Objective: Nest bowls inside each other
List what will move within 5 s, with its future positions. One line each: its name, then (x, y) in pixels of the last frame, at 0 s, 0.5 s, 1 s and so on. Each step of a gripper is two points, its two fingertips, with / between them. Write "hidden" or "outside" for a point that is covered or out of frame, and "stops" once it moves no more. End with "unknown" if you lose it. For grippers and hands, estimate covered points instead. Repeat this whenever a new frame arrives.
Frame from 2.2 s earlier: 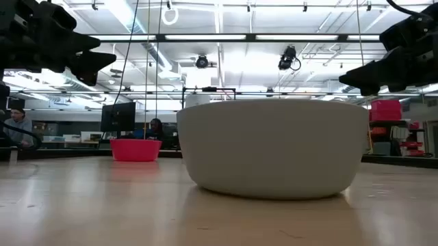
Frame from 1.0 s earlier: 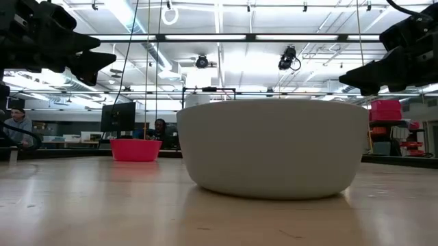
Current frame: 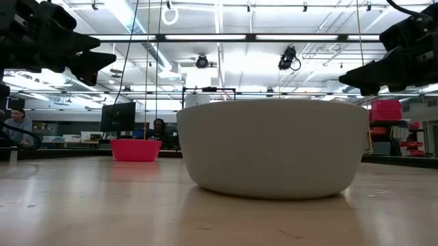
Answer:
robot's left gripper: (115, 58)/(100, 45) (115, 58)/(100, 45) (115, 57)/(100, 46) (116, 57)/(101, 47) (119, 57)/(107, 46) (121, 57)/(111, 49) (121, 58)/(112, 50) (121, 65)/(113, 58) stops
robot's right gripper: (346, 77)/(339, 81) (346, 77)/(339, 81) (346, 77)/(339, 81) (344, 68)/(337, 72) (334, 77)/(332, 82) (321, 73)/(320, 80) (286, 79)/(287, 84) (247, 110)/(248, 113) (241, 120)/(242, 124) (242, 126)/(246, 129) (226, 141)/(229, 144)

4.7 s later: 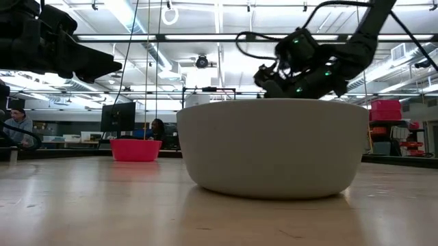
blue bowl: hidden hidden hidden hidden (220, 122) (222, 78) (231, 58) (253, 74) (267, 90) (269, 107) hidden
robot's left gripper: (121, 66)/(113, 60) (121, 66)/(113, 60) (121, 66)/(113, 60) (121, 67)/(113, 61) (121, 68)/(113, 62) (123, 77)/(116, 71) stops
robot's right gripper: (235, 129)/(238, 133) (227, 142)/(230, 144) (230, 146)/(232, 147) (229, 144)/(229, 144) (207, 107)/(207, 107) (194, 63)/(194, 63) (239, 6)/(239, 6) (254, 31)/(254, 31) (259, 65)/(259, 65) (267, 76)/(266, 77) (270, 71)/(264, 85)

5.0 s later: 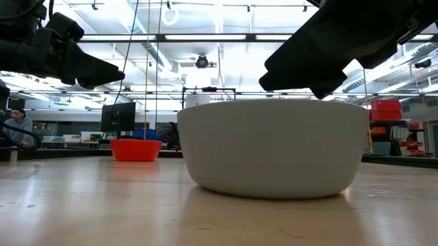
robot's right gripper: (270, 71)/(264, 85) (244, 80)/(245, 89) (251, 88)/(254, 87) (301, 119)/(303, 119) (304, 134)/(307, 133) (310, 144)/(313, 144) (312, 146)/(314, 146) (314, 148)/(315, 148) (300, 136)/(300, 136) (284, 87)/(284, 87) (265, 54)/(265, 54)

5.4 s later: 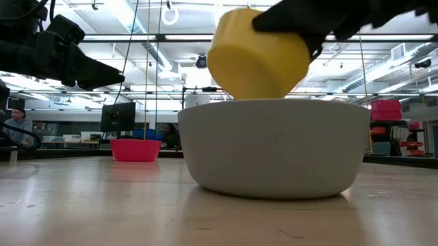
yellow bowl: (259, 56) (283, 63) (282, 49) (276, 70) (269, 96) (262, 130) hidden hidden hidden hidden hidden
robot's left gripper: (124, 79)/(118, 74) (124, 79)/(118, 73) (124, 78)/(118, 73) (124, 78)/(118, 73) (124, 79)/(118, 73) (124, 79)/(118, 74) (124, 79)/(118, 74) (124, 79)/(119, 74) (124, 80)/(119, 75) (124, 88)/(120, 84) (128, 106)/(128, 103)
robot's right gripper: (256, 28)/(256, 29) (279, 33)/(279, 34) (282, 14)/(281, 15) (268, 65)/(267, 65) (275, 70)/(275, 70) (263, 117)/(263, 117) (263, 111)/(251, 119) (234, 40)/(228, 51) (289, 46)/(284, 49) (326, 77)/(326, 80) (333, 83)/(330, 85)

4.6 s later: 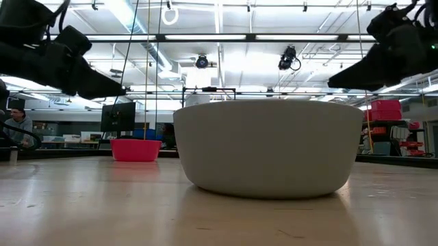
pink bowl: (136, 150) (136, 150) (136, 150) (140, 147) (129, 146) (145, 135) (174, 84) (174, 81) (192, 75) (232, 47) (257, 47)
robot's left gripper: (125, 92)/(121, 88) (127, 112)/(128, 110) (127, 132)/(131, 132) (133, 138)/(136, 139) (136, 139)/(136, 139) (146, 126)/(146, 126) (172, 65)/(172, 65) (171, 60)/(171, 60) (168, 49)/(168, 49) (231, 12)/(231, 12) outside
robot's right gripper: (329, 80)/(327, 83) (334, 84)/(330, 86) (335, 88)/(331, 90) (337, 91)/(333, 93) (338, 91)/(333, 93) (338, 90)/(333, 93) (342, 87)/(334, 89) (374, 31)/(359, 40) (400, 33)/(378, 43) (404, 34)/(379, 47) (403, 36)/(380, 48)

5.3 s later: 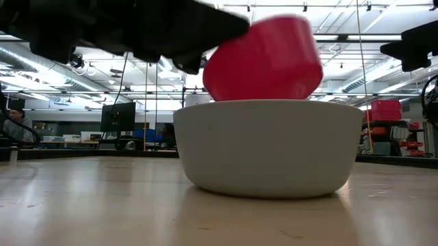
pink bowl: (263, 64) (261, 102) (260, 133) hidden hidden hidden hidden hidden hidden hidden hidden
robot's left gripper: (243, 30)/(243, 30) (239, 81)/(239, 81) (236, 101)/(236, 101) (232, 104)/(232, 104) (249, 87)/(241, 81) (170, 35)/(140, 22) (0, 52)/outside outside outside outside (70, 37)/(69, 37)
robot's right gripper: (402, 36)/(381, 47) (400, 36)/(382, 46) (399, 37)/(383, 46) (398, 37)/(384, 46) (400, 36)/(384, 46) (407, 36)/(386, 48) (409, 35)/(385, 49) (414, 30)/(386, 47) (417, 27)/(385, 47) (416, 28)/(386, 46) (414, 29)/(387, 46)

